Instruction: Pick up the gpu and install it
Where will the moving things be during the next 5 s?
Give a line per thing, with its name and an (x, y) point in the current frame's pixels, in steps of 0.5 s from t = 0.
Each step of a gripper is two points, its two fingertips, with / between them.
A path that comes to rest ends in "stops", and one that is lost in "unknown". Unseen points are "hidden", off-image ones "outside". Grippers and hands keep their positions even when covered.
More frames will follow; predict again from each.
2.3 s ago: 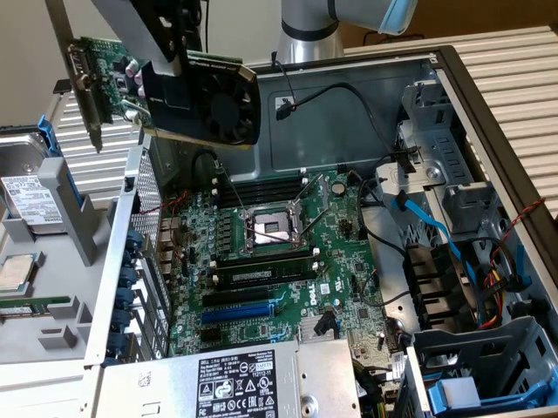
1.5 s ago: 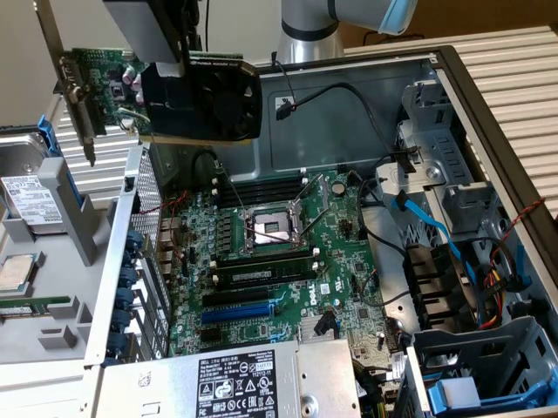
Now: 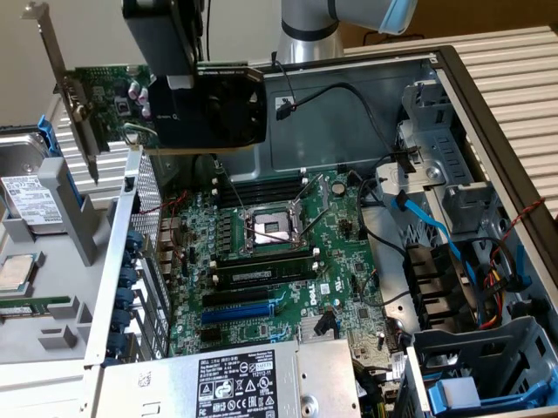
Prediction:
graphics card with black fan: (163, 107) (182, 120) (201, 133) (219, 146) (235, 158) (239, 164) (243, 170) (246, 174) stops
robot gripper: (180, 87)/(186, 82) (201, 103)/(205, 97) (222, 118)/(224, 112) (242, 134)/(244, 127) (260, 148)/(260, 141) (263, 154)/(263, 147) (266, 161)/(266, 154) (269, 166)/(269, 159) stops

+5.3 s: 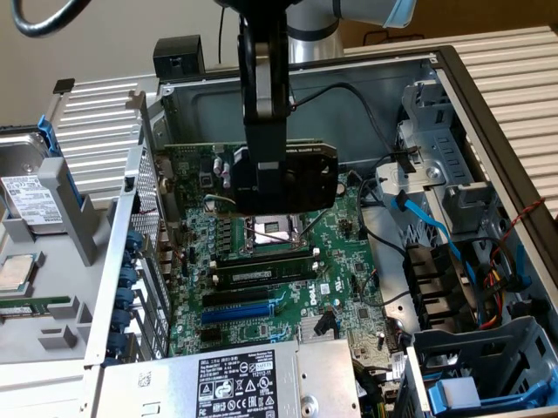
graphics card with black fan: (246, 178) (247, 180) (248, 183) (250, 186) (250, 191) (251, 198) (251, 205) (250, 211) (248, 217) (243, 220) (238, 226)
robot gripper: (269, 169)/(269, 162) (270, 172)/(270, 165) (272, 175)/(271, 168) (273, 177)/(272, 170) (274, 183)/(273, 176) (274, 191)/(273, 184) (275, 198)/(274, 191) (274, 206)/(273, 199) (271, 213)/(270, 206) (263, 218)/(263, 211) (256, 223)/(256, 216)

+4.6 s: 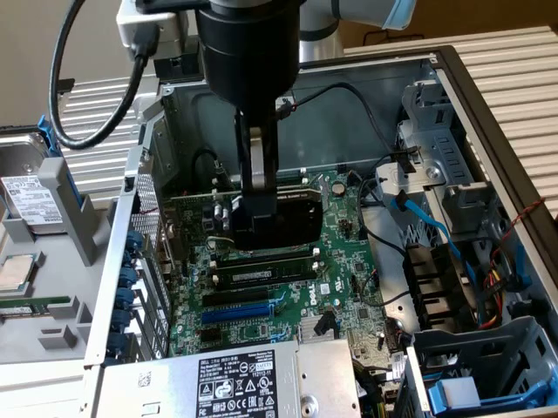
graphics card with black fan: (242, 221) (237, 227) (236, 234) (235, 241) (236, 249) (237, 256) (238, 264) (238, 265) (237, 267) (235, 268) (231, 268)
robot gripper: (262, 219)/(262, 212) (255, 225)/(255, 218) (253, 232)/(253, 226) (254, 241)/(254, 234) (255, 249)/(255, 242) (256, 257)/(256, 250) (257, 265)/(257, 258) (257, 267)/(257, 260) (256, 269)/(256, 262) (253, 270)/(253, 263) (248, 271)/(248, 264)

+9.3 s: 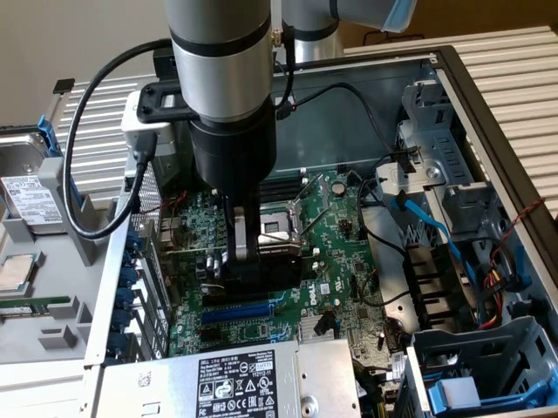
graphics card with black fan: (228, 271) (226, 271) (224, 272) (223, 272) (221, 272) (220, 273) (219, 275) (217, 276) stops
robot gripper: (245, 274)/(245, 267) (243, 275)/(243, 268) (241, 275)/(241, 269) (238, 276)/(238, 269) (236, 277)/(236, 270) (234, 278)/(234, 271) (232, 279)/(232, 272) (231, 280)/(231, 273) stops

